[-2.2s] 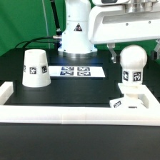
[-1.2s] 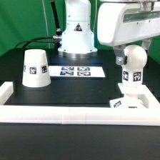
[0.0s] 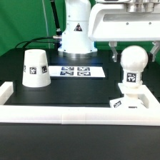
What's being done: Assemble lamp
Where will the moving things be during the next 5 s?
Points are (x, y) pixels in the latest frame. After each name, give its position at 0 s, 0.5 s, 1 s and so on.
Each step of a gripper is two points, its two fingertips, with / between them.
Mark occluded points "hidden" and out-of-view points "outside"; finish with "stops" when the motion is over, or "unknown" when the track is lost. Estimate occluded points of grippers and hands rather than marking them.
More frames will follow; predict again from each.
gripper: (121, 61)/(147, 60) (123, 59)/(149, 63) (125, 59)/(146, 64) (127, 59)/(147, 64) (120, 61)/(152, 64) (119, 63)/(152, 63) (121, 65)/(150, 61) (126, 66)/(147, 61) (129, 66)/(141, 60) (129, 66)/(140, 60) (125, 64)/(145, 62)

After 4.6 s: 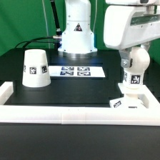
white lamp bulb: (136, 67) (136, 67) (135, 67) (134, 67) (136, 67) (134, 67) (132, 68) stops
gripper: (129, 66)/(140, 61) (124, 64)/(147, 62) (122, 63)/(148, 63) (122, 61)/(147, 65) (128, 61)/(144, 66) (137, 60)/(146, 66) (133, 59)/(152, 66) (123, 62)/(152, 65) (118, 63)/(150, 63) (117, 65)/(149, 62) (122, 66)/(146, 61)

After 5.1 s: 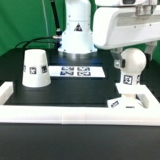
gripper: (123, 66)/(144, 61) (127, 66)/(141, 61) (127, 66)/(140, 61) (126, 65)/(147, 62) (122, 63)/(149, 64) (121, 62)/(147, 65) (123, 61)/(144, 66) (126, 61)/(143, 66) (124, 61)/(151, 66) (121, 63)/(153, 66) (120, 65)/(152, 64)

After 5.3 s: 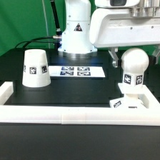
gripper: (121, 66)/(150, 64) (123, 67)/(146, 62) (127, 66)/(142, 62) (127, 66)/(143, 62) (122, 64)/(147, 63) (122, 63)/(149, 65) (121, 62)/(151, 65) (111, 33)/(143, 34) (97, 30)/(126, 30) (90, 34)/(118, 36) (65, 37)/(89, 38)

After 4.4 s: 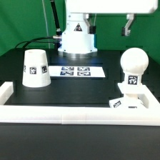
white lamp shade: (36, 68) (36, 68) (36, 68) (36, 68) (36, 68) (36, 68) (36, 68) (36, 68) (36, 68) (50, 54) (64, 41)
gripper: (95, 33)/(123, 34) (65, 36)/(89, 38) (67, 37)/(92, 38) (48, 42)/(71, 42) (40, 44)/(62, 44) (38, 46)/(59, 47) (36, 52)/(57, 54) (38, 58)/(55, 60) (46, 59)/(48, 59) (46, 59)/(48, 59) (67, 37)/(68, 37)

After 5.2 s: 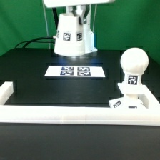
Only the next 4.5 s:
white lamp shade: (70, 36) (86, 24) (96, 19) (111, 18) (131, 23) (133, 39) (135, 54) (136, 64) (131, 69) (131, 71)
gripper: (78, 25)/(79, 25) (97, 8)/(99, 7) (99, 9)/(101, 9) outside (146, 6)/(148, 6) (149, 23)/(151, 23) (151, 39)/(153, 39) (153, 50)/(155, 50) (144, 47)/outside (123, 26)/(152, 25)

